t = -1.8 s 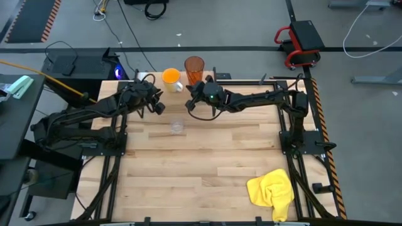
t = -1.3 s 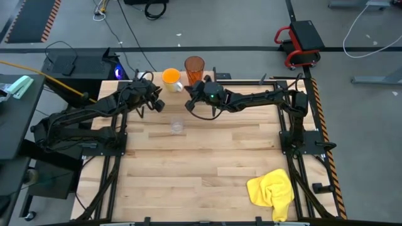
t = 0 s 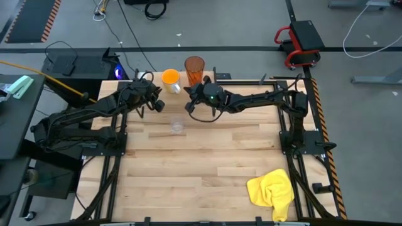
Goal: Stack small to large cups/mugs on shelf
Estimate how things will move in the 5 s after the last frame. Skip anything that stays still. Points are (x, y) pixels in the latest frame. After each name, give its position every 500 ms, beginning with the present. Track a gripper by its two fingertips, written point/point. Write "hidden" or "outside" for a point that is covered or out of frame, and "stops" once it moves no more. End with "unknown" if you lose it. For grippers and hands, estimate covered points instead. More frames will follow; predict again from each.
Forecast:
robot's left gripper: (160, 88)/(162, 89) (160, 87)/(162, 89) (160, 87)/(162, 89) (160, 87)/(162, 89) (160, 88)/(162, 90) (160, 89)/(161, 90) (161, 80)/(163, 81) (171, 58)/(172, 59) (175, 49)/(176, 50) (179, 56)/(180, 56) (183, 60)/(183, 61)
robot's right gripper: (185, 88)/(185, 88) (184, 87)/(184, 87) (183, 88)/(183, 88) (182, 89)/(182, 89) (173, 93)/(173, 93) (178, 97)/(178, 97) (191, 93)/(191, 93) (206, 76)/(206, 76) (215, 68)/(216, 68) stops

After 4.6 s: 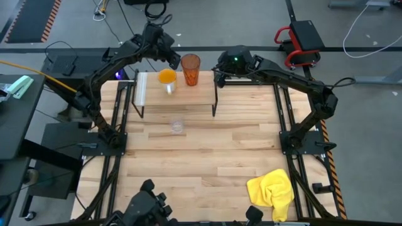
robot's left gripper: (179, 57)/(180, 58) (183, 60)/(184, 61) (184, 62)/(184, 63) (182, 61)/(183, 62) (172, 63)/(173, 64) (155, 85)/(156, 86) (149, 103)/(150, 104) (156, 114)/(157, 115) (164, 117)/(165, 119) (168, 120)/(169, 122) (169, 118)/(171, 120)
robot's right gripper: (216, 67)/(216, 67) (216, 67)/(216, 67) (216, 67)/(216, 67) (216, 67)/(216, 67) (216, 69)/(217, 68) (221, 82)/(221, 82) (236, 100)/(236, 99) (246, 121)/(247, 120) (222, 130)/(223, 128) (202, 129)/(203, 127) (188, 125)/(190, 123)

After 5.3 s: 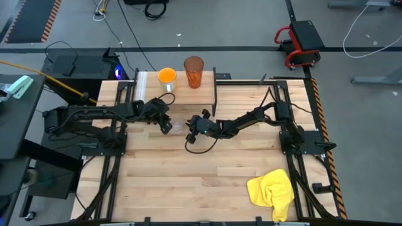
small clear plastic cup: (177, 126) (176, 126) (175, 127) (175, 127) (175, 128) (174, 128) (172, 129) (171, 132) (173, 138) (175, 142) (175, 142)
robot's left gripper: (169, 117)/(171, 119) (168, 118)/(170, 120) (166, 119)/(168, 121) (166, 119)/(168, 121) (166, 120)/(168, 122) (167, 121)/(168, 123) (168, 123)/(168, 123) (168, 124)/(169, 125) (170, 127)/(171, 129) (171, 133)/(172, 135) (170, 132)/(171, 135)
robot's right gripper: (186, 123)/(188, 121) (183, 123)/(184, 121) (182, 124)/(184, 122) (181, 126)/(183, 123) (181, 126)/(182, 124) (180, 127)/(181, 124) (180, 126)/(182, 124) (183, 124)/(184, 121) (183, 125)/(184, 123) (188, 137)/(189, 135) (200, 150)/(200, 150)

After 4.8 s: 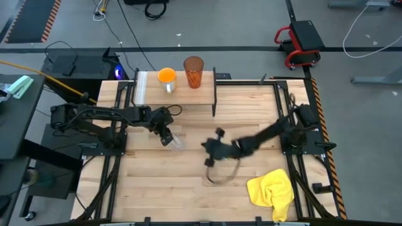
small clear plastic cup: (175, 142) (176, 143) (175, 145) (176, 148) (176, 150) (177, 150) (178, 149) (179, 148) (183, 145) (188, 142) (191, 142)
robot's left gripper: (171, 133)/(172, 135) (165, 132)/(166, 134) (168, 136)/(169, 139) (170, 140)/(171, 143) (170, 140)/(171, 142) (171, 140)/(172, 142) (172, 141)/(173, 143) (175, 145)/(175, 147) (178, 144)/(178, 146) (178, 142)/(178, 144) (179, 147)/(180, 149)
robot's right gripper: (201, 145)/(201, 144) (189, 144)/(189, 144) (184, 147)/(184, 147) (184, 150)/(184, 150) (182, 154)/(182, 154) (181, 156)/(181, 156) (180, 159)/(180, 159) (181, 155)/(181, 155) (183, 152)/(183, 152) (193, 138)/(193, 138) (200, 131)/(200, 131)

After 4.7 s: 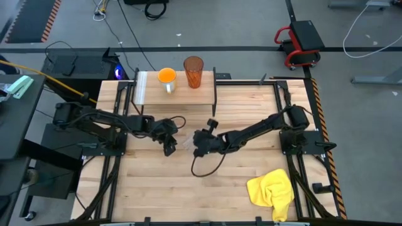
small clear plastic cup: (190, 141) (192, 142) (193, 142) (195, 143) (198, 145) (199, 145) (199, 146) (199, 147) (196, 148) stops
robot's left gripper: (176, 142)/(177, 144) (181, 146)/(182, 148) (185, 142)/(185, 144) (187, 141)/(188, 143) (189, 140)/(190, 142) (190, 140)/(191, 142) (193, 141)/(193, 143) (192, 143)/(192, 145) (183, 140)/(184, 141) (180, 142)/(180, 143) (178, 146)/(179, 147)
robot's right gripper: (196, 132)/(196, 132) (199, 132)/(199, 132) (198, 135)/(198, 135) (202, 135)/(202, 135) (202, 137)/(202, 137) (201, 138)/(201, 138) (200, 138)/(200, 138) (201, 138)/(202, 137) (203, 138)/(203, 137) (206, 139)/(206, 139) (202, 146)/(202, 145)

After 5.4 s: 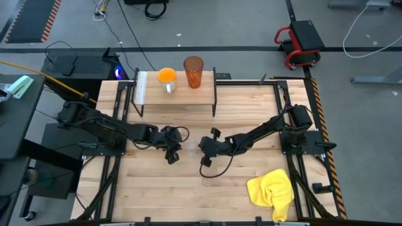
small clear plastic cup: (193, 148) (192, 149) (187, 148) (182, 146) (181, 145) (180, 145) (179, 145) (178, 147) (177, 148) (176, 148) (171, 147)
robot's left gripper: (181, 147)/(181, 149) (181, 147)/(182, 150) (179, 140)/(180, 143) (177, 141)/(178, 143) (178, 141)/(179, 144) (168, 137)/(170, 139) (171, 138)/(173, 141) (172, 139)/(174, 142) (173, 140)/(174, 143) (173, 137)/(174, 137) (168, 136)/(168, 136)

